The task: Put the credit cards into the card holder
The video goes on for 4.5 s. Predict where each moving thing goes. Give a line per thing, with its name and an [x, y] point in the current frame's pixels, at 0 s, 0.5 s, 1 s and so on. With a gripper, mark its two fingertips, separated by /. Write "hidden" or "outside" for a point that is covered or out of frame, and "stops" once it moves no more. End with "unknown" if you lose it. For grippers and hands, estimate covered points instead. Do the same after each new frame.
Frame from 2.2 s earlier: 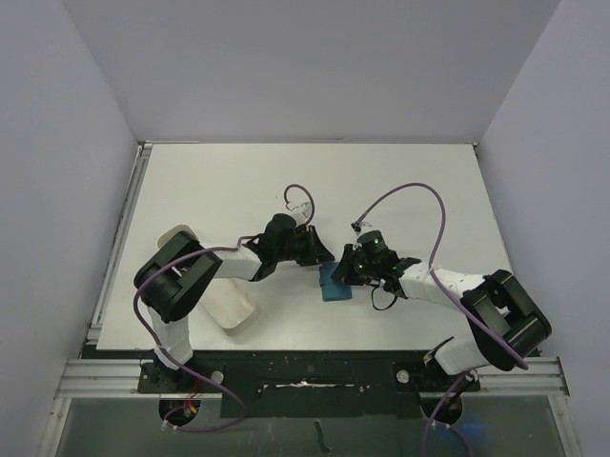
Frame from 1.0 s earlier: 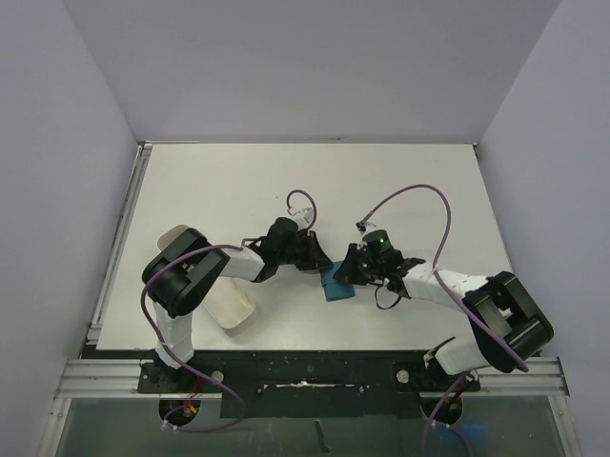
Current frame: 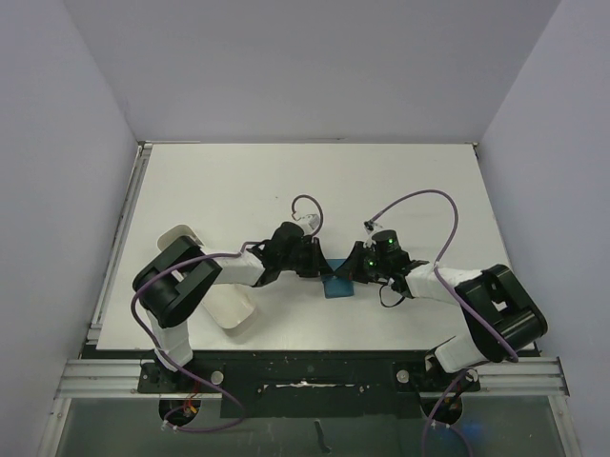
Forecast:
robot's left gripper: [333, 272]/[333, 272] [332, 272]/[332, 272] [333, 272]/[333, 272] [332, 271]/[332, 271] [325, 265]/[327, 265] [306, 223]/[320, 224] [274, 232]/[292, 236] [277, 245]/[296, 248] [277, 243]/[296, 247] [276, 235]/[296, 239]
robot's right gripper: [336, 273]/[336, 273] [336, 273]/[336, 273] [339, 273]/[339, 273] [337, 274]/[337, 274] [334, 268]/[344, 270] [351, 245]/[379, 250] [378, 240]/[408, 247] [379, 242]/[408, 250] [377, 244]/[407, 252] [380, 235]/[410, 243]

